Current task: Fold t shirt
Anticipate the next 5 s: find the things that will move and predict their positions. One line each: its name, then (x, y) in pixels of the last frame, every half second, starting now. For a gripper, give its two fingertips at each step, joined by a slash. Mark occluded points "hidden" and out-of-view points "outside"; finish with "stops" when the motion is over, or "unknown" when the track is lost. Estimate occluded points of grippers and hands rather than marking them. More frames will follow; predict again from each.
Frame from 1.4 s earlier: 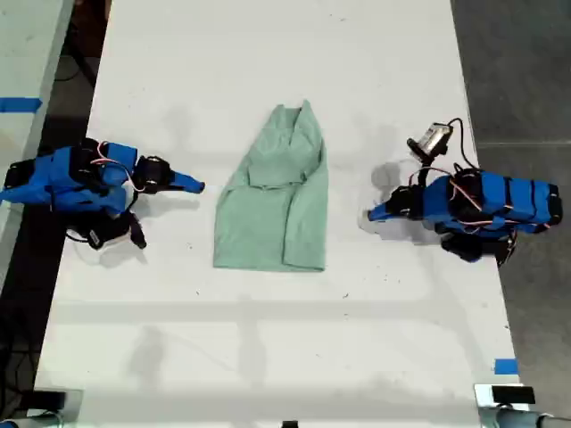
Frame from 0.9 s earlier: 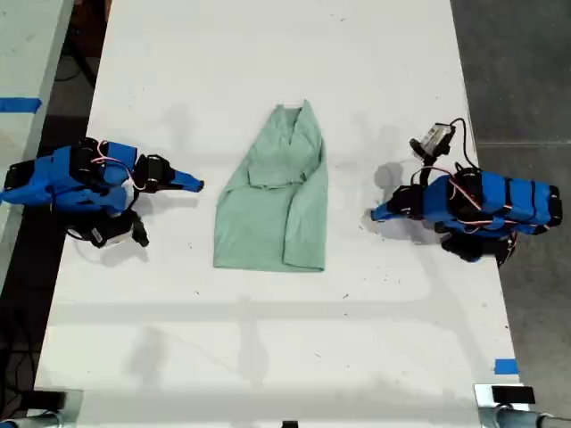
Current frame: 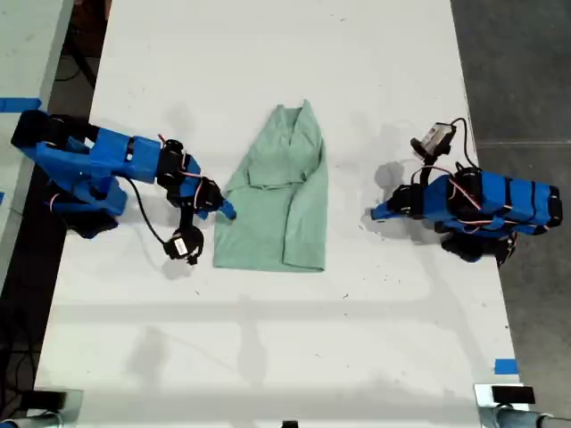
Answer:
robot's left gripper: (214, 217)/(231, 217) (220, 226)/(221, 226) (245, 221)/(246, 221) (267, 223)/(267, 223) (271, 220)/(275, 220) (227, 187)/(227, 187) (198, 198)/(198, 198) stops

